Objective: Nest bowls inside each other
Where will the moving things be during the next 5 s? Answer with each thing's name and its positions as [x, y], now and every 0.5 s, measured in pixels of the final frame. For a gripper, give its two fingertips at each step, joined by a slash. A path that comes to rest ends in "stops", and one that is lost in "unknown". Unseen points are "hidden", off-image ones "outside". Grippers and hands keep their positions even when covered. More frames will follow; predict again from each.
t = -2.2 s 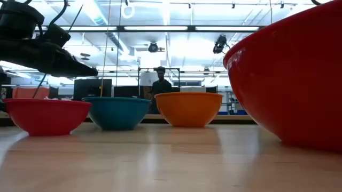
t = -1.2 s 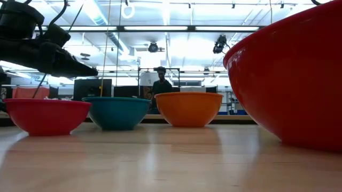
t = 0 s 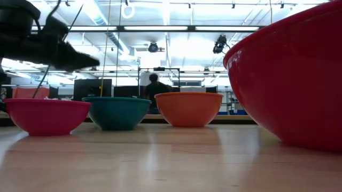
orange bowl: [189, 109] [189, 109] [189, 109] [189, 109] [189, 109] [189, 109] [194, 109] [198, 99] [209, 75] [244, 36] [281, 13]
robot's left gripper: [99, 62]/[99, 60] [97, 26]/[94, 16] [96, 30]/[94, 20] [97, 46]/[100, 38] [105, 58]/[110, 52] [107, 61]/[113, 55] [107, 61]/[113, 55] [108, 60]/[113, 54] [108, 60]/[113, 54] [106, 64]/[114, 55] [105, 64]/[115, 54]
robot's right gripper: [264, 44]/[265, 45] [273, 31]/[272, 43] [270, 33]/[271, 43] [243, 61]/[249, 67] [219, 88]/[232, 97] [208, 100]/[222, 108] [212, 110]/[219, 114] [214, 111]/[217, 112] [212, 93]/[213, 94] [221, 48]/[221, 50] [247, 40]/[246, 42]

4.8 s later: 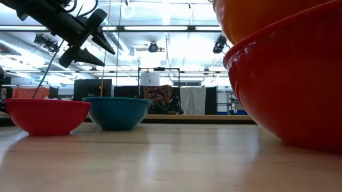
large red bowl: [302, 77] [299, 77] [297, 76] [295, 75] stops
robot's left gripper: [105, 64]/[115, 54] [105, 64]/[115, 54] [107, 64]/[115, 53] [107, 64]/[116, 53] [107, 64]/[116, 52] [105, 66]/[114, 55] [83, 86]/[97, 78] [83, 104]/[98, 99] [90, 117]/[99, 114] [95, 115]/[95, 115] [115, 99]/[115, 99]
robot's right gripper: [243, 36]/[242, 39] [260, 48]/[258, 50] [273, 58]/[271, 59] [272, 77]/[270, 78] [287, 66]/[277, 72] [298, 48]/[284, 55] [274, 39]/[269, 47] [262, 39]/[258, 46] [254, 39]/[250, 46] [252, 41]/[249, 47] [248, 45]/[247, 52]

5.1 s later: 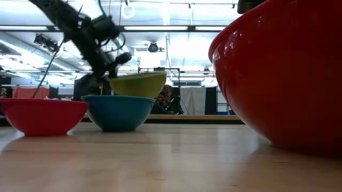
yellow bowl: [138, 88] [175, 45] [224, 18] hidden hidden hidden hidden hidden hidden hidden hidden
robot's left gripper: [121, 91]/[121, 91] [158, 59]/[158, 59] [216, 43]/[216, 43] [266, 44]/[266, 44] [290, 62]/[291, 61] [277, 72]/[292, 62] [259, 41]/[275, 22] [231, 41]/[238, 32] [183, 58]/[187, 49] [178, 63]/[182, 58] [172, 33]/[174, 29]
robot's right gripper: [247, 47]/[246, 54] [256, 69]/[259, 74] [279, 69]/[285, 74] [278, 67]/[284, 72] [272, 65]/[278, 70] [271, 65]/[278, 70] [278, 65]/[284, 71] [279, 56]/[285, 64] [273, 39]/[274, 50] [293, 10]/[282, 29] [286, 67]/[276, 72]

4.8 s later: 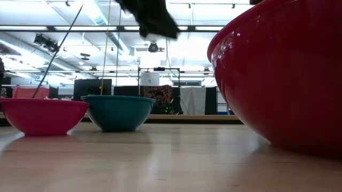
teal bowl: [119, 113] [119, 113] [119, 113] [119, 113] [135, 97] [175, 59] [225, 23] hidden hidden hidden hidden
robot's left gripper: [177, 38]/[180, 33] [152, 48]/[154, 43] [115, 93]/[122, 90] [105, 117]/[112, 113] [108, 118]/[108, 117] [143, 91]/[143, 91] [215, 40]/[215, 40] [273, 54]/[273, 54] [287, 48]/[296, 41] [260, 47]/[268, 38] [255, 46]/[258, 41]
robot's right gripper: [291, 49]/[281, 58] [284, 69]/[276, 74] [253, 36]/[252, 43] [246, 35]/[245, 43] [242, 39]/[241, 46] [252, 41]/[253, 47] [266, 53]/[270, 58] [266, 49]/[272, 53] [268, 44]/[274, 49] [268, 37]/[272, 45] [282, 29]/[284, 39]

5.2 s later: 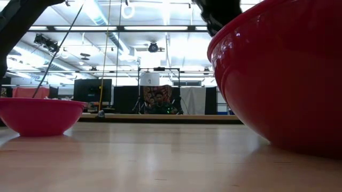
small pink bowl: [41, 116] [41, 116] [41, 116] [41, 116] [41, 116] [41, 116] [41, 116] [98, 79] [155, 42] hidden hidden
robot's left gripper: [246, 43]/[247, 40] [177, 35]/[175, 32] [99, 62]/[96, 58] [52, 89]/[51, 82] [44, 101]/[46, 93] [49, 106]/[53, 97] [43, 118]/[43, 115] [56, 108]/[56, 108] [126, 64]/[126, 64] [233, 42]/[233, 42] [274, 46]/[274, 46]
robot's right gripper: [288, 22]/[289, 33] [289, 22]/[289, 34] [281, 28]/[281, 38] [272, 26]/[273, 36] [268, 29]/[270, 38] [266, 31]/[268, 39] [266, 30]/[268, 39] [264, 23]/[265, 33] [273, 44]/[275, 51] [278, 60]/[283, 63] [272, 58]/[277, 61]

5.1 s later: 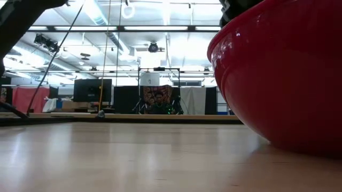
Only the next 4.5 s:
robot's left gripper: [279, 44]/[279, 44] [297, 61]/[300, 61] [272, 41]/[284, 34] [252, 59]/[257, 56] [179, 51]/[181, 46] [128, 42]/[129, 33] [104, 53]/[105, 45] [99, 52]/[100, 44] [100, 59]/[101, 51] [96, 77]/[98, 72]
robot's right gripper: [271, 58]/[276, 61] [270, 57]/[275, 60] [281, 55]/[286, 59] [279, 32]/[281, 41] outside/[270, 9] outside/[273, 8] [252, 24]/[250, 37] [251, 56]/[251, 67] [251, 64]/[252, 74] [250, 69]/[252, 79]

